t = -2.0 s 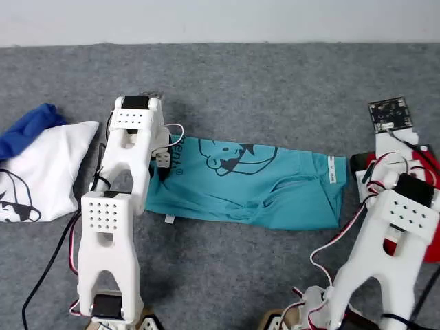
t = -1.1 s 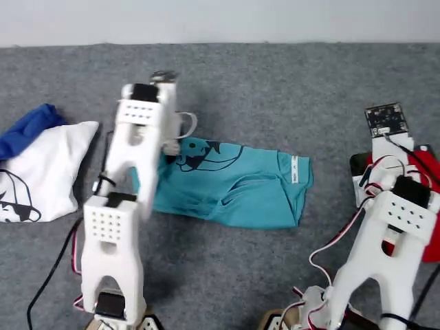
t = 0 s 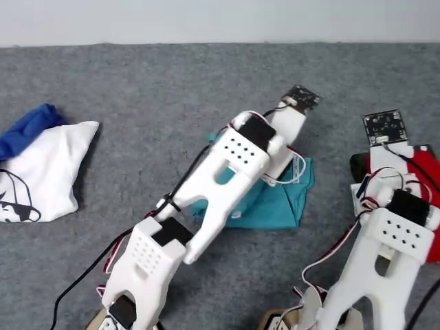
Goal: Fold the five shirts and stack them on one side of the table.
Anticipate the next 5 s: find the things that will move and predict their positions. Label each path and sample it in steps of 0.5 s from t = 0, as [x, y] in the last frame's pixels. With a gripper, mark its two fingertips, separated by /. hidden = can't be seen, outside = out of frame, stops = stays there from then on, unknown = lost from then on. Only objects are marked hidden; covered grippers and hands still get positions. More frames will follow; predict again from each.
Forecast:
teal T-shirt: [254, 185] [257, 185] [259, 185] [262, 186] [265, 189] [266, 190] [263, 189] [258, 185] [254, 183] stops
left gripper: [276, 176]/[280, 179] [292, 184]/[296, 187] [301, 189]/[305, 192] [299, 192]/[312, 200] [277, 166]/[295, 176] [240, 160]/[260, 162] [223, 160]/[244, 158] [220, 148]/[240, 148] [216, 143]/[235, 144] [207, 159]/[221, 160] [207, 157]/[219, 159]
right gripper: [366, 187]/[373, 186] [366, 187]/[373, 186] [366, 187]/[373, 186] [366, 187]/[373, 186] [366, 187]/[373, 186] [366, 187]/[373, 186] [353, 188]/[360, 186] [330, 189]/[339, 186] [310, 196]/[320, 191] [299, 222]/[310, 213] [304, 229]/[317, 217]

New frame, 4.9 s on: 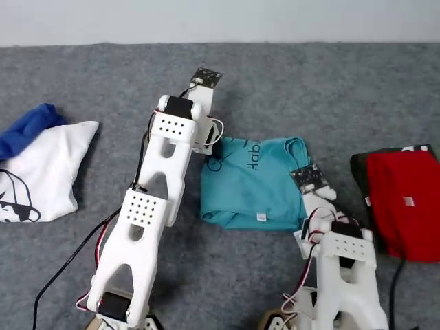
teal T-shirt: [254, 184] [254, 184] [254, 184] [254, 184] [254, 183] [254, 182] [252, 181] [249, 177] [253, 172] [271, 162] [319, 125]
left gripper: [207, 157]/[219, 159] [207, 157]/[219, 159] [207, 157]/[219, 159] [208, 155]/[220, 157] [212, 143]/[226, 144] [219, 134]/[232, 136] [219, 134]/[232, 136] [219, 134]/[232, 136] [219, 134]/[232, 136] [219, 136]/[232, 139] [219, 139]/[233, 141]
right gripper: [306, 232]/[319, 220] [298, 216]/[311, 205] [296, 206]/[309, 195] [314, 212]/[328, 201] [314, 204]/[328, 193] [288, 190]/[301, 181] [279, 180]/[286, 175] [277, 172]/[282, 169] [282, 160]/[287, 157] [301, 145]/[306, 141] [333, 99]/[338, 96]

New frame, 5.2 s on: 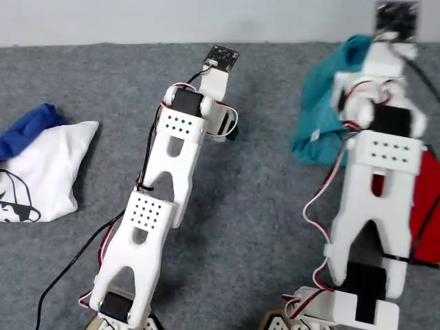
teal T-shirt: [346, 106] [382, 135] [316, 133] [251, 131] [208, 139] [246, 181] [256, 177] stops
left gripper: [219, 139]/[233, 141] [222, 140]/[236, 142] [194, 123]/[209, 124] [166, 105]/[182, 105] [144, 93]/[161, 93] [160, 110]/[176, 111] [216, 157]/[233, 160] [246, 186]/[263, 193] [262, 195]/[277, 202] [276, 208]/[289, 216] [289, 195]/[295, 197]
right gripper: [351, 77]/[356, 74] [421, 97]/[428, 94] [351, 94]/[359, 90] [281, 91]/[290, 86] [229, 102]/[238, 98] [259, 160]/[267, 155] [322, 160]/[337, 153] [345, 167]/[358, 161] [358, 174]/[370, 171] [369, 181]/[379, 178] [362, 189]/[373, 186]

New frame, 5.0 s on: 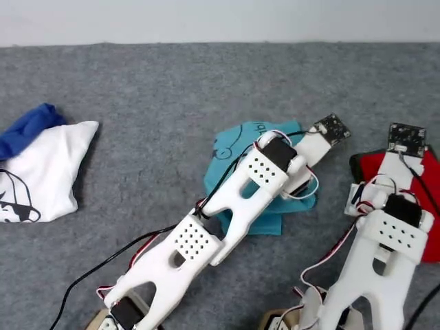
teal T-shirt: [258, 177] [258, 173] [248, 155] [234, 147] [231, 148] [231, 147] [232, 135] [249, 163] [249, 162] stops
left gripper: [289, 195]/[295, 197] [288, 174]/[293, 177] [245, 126]/[250, 128] [211, 103]/[216, 105] [205, 103]/[210, 105] [205, 103]/[210, 105] [195, 100]/[200, 101] [204, 146]/[211, 148] [195, 145]/[205, 148] [185, 145]/[198, 148] [182, 144]/[189, 144]
right gripper: [362, 189]/[373, 186] [346, 188]/[357, 185] [288, 202]/[301, 193] [254, 219]/[269, 204] [249, 228]/[266, 210] [254, 212]/[263, 204] [285, 176]/[291, 171] [300, 188]/[307, 184] [306, 187]/[313, 184] [312, 187]/[319, 184] [314, 181]/[322, 178]

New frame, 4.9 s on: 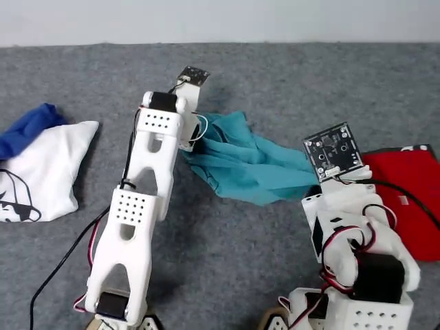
teal T-shirt: [249, 162] [246, 150] [247, 142] [249, 139] [233, 191] [231, 180] [236, 159] [234, 178] [232, 193] [232, 198] [232, 200]
left gripper: [183, 151]/[190, 152] [180, 113]/[186, 114] [164, 79]/[170, 81] [110, 73]/[117, 75] [54, 107]/[64, 108] [92, 101]/[100, 103] [141, 81]/[147, 83] [143, 109]/[148, 110] [135, 143]/[141, 144] [131, 170]/[137, 170] [132, 198]/[138, 199]
right gripper: [313, 187]/[320, 184] [320, 159]/[328, 157] [340, 112]/[351, 110] [375, 66]/[390, 60] outside [347, 47]/[358, 45] [326, 34]/[335, 32] [311, 93]/[317, 90] [303, 152]/[309, 149] [300, 202]/[305, 198] [299, 235]/[305, 232]

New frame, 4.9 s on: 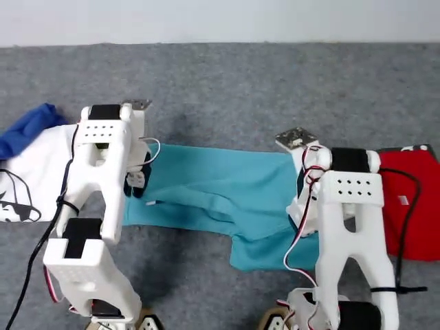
left gripper: [132, 197]/[138, 197] [132, 204]/[139, 205] [132, 211]/[139, 212] [130, 215]/[149, 217] [115, 197]/[136, 200] [126, 181]/[148, 184] [142, 170]/[164, 173] stops
right gripper: [299, 232]/[305, 230] [301, 246]/[306, 243] [302, 260]/[308, 257] [301, 255]/[316, 247] [302, 251]/[321, 239] [310, 218]/[326, 208] [320, 186]/[332, 179] [324, 195]/[333, 188] [298, 234]/[308, 222] [273, 273]/[282, 256] [267, 271]/[275, 258]

